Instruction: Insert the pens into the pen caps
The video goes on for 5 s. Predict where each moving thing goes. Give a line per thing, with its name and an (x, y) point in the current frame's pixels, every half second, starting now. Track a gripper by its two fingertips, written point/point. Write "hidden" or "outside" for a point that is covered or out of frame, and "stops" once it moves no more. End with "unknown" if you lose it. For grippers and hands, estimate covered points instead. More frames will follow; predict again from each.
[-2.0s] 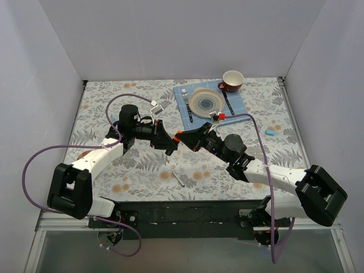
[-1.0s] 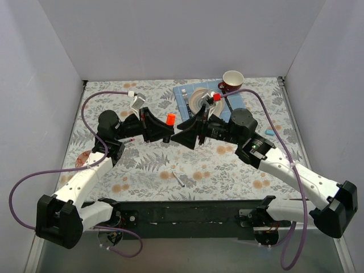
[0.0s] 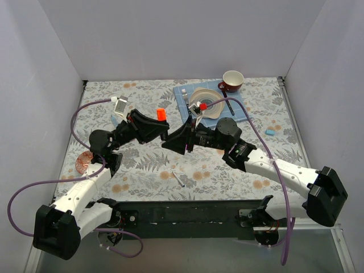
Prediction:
black highlighter body: (163, 129) (162, 129) (162, 129) (167, 136) (169, 141) (170, 145) (169, 146) (169, 145) (171, 140) (177, 136) (180, 136)
orange highlighter cap: (161, 115) (160, 114) (160, 115) (164, 124) (167, 129) (167, 133) (166, 135) (165, 134) (166, 131) (172, 127) (175, 127)
robot's left gripper: (168, 124)/(168, 125) (167, 124)/(168, 125) (167, 124)/(167, 126) (166, 117)/(168, 124) (166, 117)/(168, 126) (167, 119)/(168, 126) (168, 125)/(169, 130) (169, 129)/(169, 130) (168, 124)/(168, 125) (175, 121)/(175, 122) (176, 122)/(177, 123)
robot's right gripper: (162, 144)/(164, 138) (158, 139)/(160, 135) (157, 135)/(157, 134) (163, 144)/(163, 143) (166, 148)/(166, 147) (166, 152)/(166, 152) (166, 153)/(166, 153) (166, 152)/(166, 151) (168, 147)/(169, 146) (176, 143)/(176, 142) (179, 142)/(179, 142)

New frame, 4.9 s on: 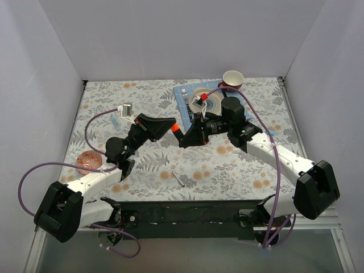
black highlighter body: (179, 135) (182, 137) (185, 139) (193, 144) (194, 159) (194, 162) (193, 160) (193, 160) hidden (193, 160) (193, 160)
orange highlighter cap: (174, 127) (177, 129) (181, 130) (190, 132) (194, 148) (193, 152) (193, 150) (193, 150) hidden (193, 150) (193, 150)
robot's left gripper: (177, 121)/(177, 122) (181, 123)/(181, 124) (184, 126)/(184, 126) (195, 127)/(196, 128) (197, 146)/(198, 145) (193, 149)/(195, 148) (177, 137)/(194, 133) (140, 138)/(158, 131) (125, 146)/(142, 138) (127, 149)/(144, 141) (144, 161)/(158, 153)
robot's right gripper: (179, 142)/(179, 142) (181, 144)/(181, 144) (184, 146)/(184, 146) (191, 147)/(192, 141) (208, 161)/(216, 153) (210, 157)/(220, 152) (211, 158)/(219, 156) (190, 176)/(196, 173) (176, 179)/(182, 175) (181, 179)/(182, 178) (191, 176)/(191, 176)

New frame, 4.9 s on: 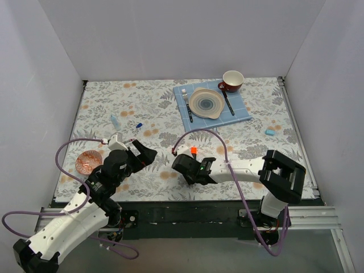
thin white pen: hidden hidden hidden (181, 163) (183, 164) (184, 163) (187, 163) (194, 163) (202, 162) (209, 162) (207, 159)
robot's left gripper: (141, 159)/(156, 151) (163, 160)/(174, 155) (172, 159)/(179, 157) (179, 159)/(180, 159) (185, 156)/(186, 157) (188, 156)/(188, 156) (185, 156)/(190, 158) (165, 115)/(181, 118) (142, 106)/(156, 114) (136, 117)/(145, 124) (135, 124)/(143, 129)
robot's right gripper: (190, 176)/(190, 176) (183, 167)/(183, 167) (179, 167)/(179, 167) (174, 172)/(180, 168) (178, 174)/(183, 170) (180, 170)/(183, 168) (182, 169)/(182, 169) (195, 168)/(195, 168) (207, 168)/(207, 168) (207, 168)/(207, 168) (204, 165)/(204, 165)

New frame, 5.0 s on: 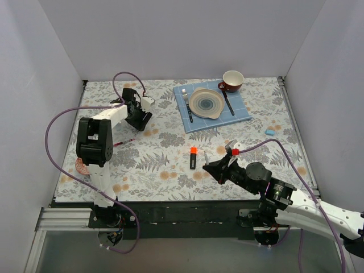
thin white pen: (206, 159) (208, 158) (209, 156) (195, 165) (191, 163) stops
small dark blue pen cap: hidden hidden hidden (169, 125) (186, 144) (186, 145) (188, 147) (188, 149) (189, 150) stops
robot's left gripper: (136, 124)/(143, 130) (138, 124)/(142, 127) (139, 127)/(141, 128) (163, 124)/(165, 124) (187, 143)/(187, 144) (186, 142)/(186, 142) (189, 146)/(189, 146) (188, 146)/(189, 147) (190, 148)/(190, 148) stops
robot's right gripper: (204, 165)/(204, 165) (205, 164)/(205, 164) (206, 162)/(206, 162) (194, 171)/(194, 171) (188, 169)/(188, 169) stops

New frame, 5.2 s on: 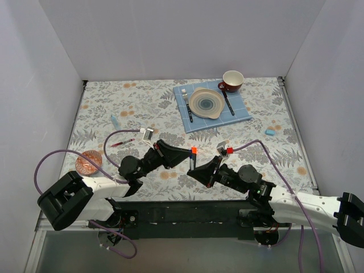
thin white pen: (192, 164) (192, 165) (189, 159) (192, 156) (192, 156) (191, 158) (190, 160) (189, 161) (188, 161) (186, 159) (191, 159)
small dark blue pen cap: (191, 154) (192, 156) (188, 150) (191, 146) (191, 145) (190, 147) (188, 149) (188, 150) (185, 151) (182, 150) (187, 150)
robot's left gripper: (192, 152)/(192, 153) (193, 155)/(193, 156) (196, 161)/(196, 163) (194, 160)/(195, 167) (190, 150)/(190, 163) (191, 145)/(193, 156) (190, 143)/(193, 153) (191, 147)/(192, 149) (189, 149)/(189, 151) (184, 147)/(184, 148) (188, 147)/(189, 147)
robot's right gripper: (188, 170)/(188, 170) (189, 172)/(189, 172) (187, 168)/(187, 168) (188, 166)/(188, 166) (189, 163)/(189, 163) (187, 166)/(187, 166) (186, 169)/(186, 169) (185, 169)/(185, 169) (186, 167)/(186, 167) (184, 163)/(184, 163) (191, 161)/(191, 161)

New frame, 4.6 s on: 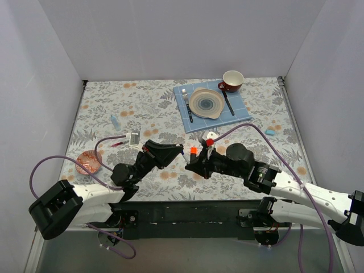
thin white pen: (185, 158) (193, 159) (197, 160) (202, 158) (193, 154) (181, 160) (184, 164) stops
small dark blue pen cap: (181, 150) (189, 151) (193, 152) (197, 149) (192, 144) (181, 150) (188, 155) stops
robot's left gripper: (184, 147)/(184, 148) (191, 150)/(191, 150) (194, 151)/(195, 151) (199, 145)/(199, 146) (192, 142)/(194, 142) (182, 149)/(184, 149) (176, 140)/(186, 139) (120, 124)/(129, 116) (114, 131)/(122, 126) (112, 129)/(115, 127) (128, 128)/(132, 127)
robot's right gripper: (186, 163)/(186, 163) (195, 163)/(195, 163) (198, 166)/(198, 166) (200, 164)/(207, 153) (207, 167)/(216, 157) (207, 168)/(216, 158) (209, 168)/(218, 158) (212, 168)/(220, 159) (215, 165)/(225, 156) (215, 164)/(225, 155) (210, 159)/(222, 154)

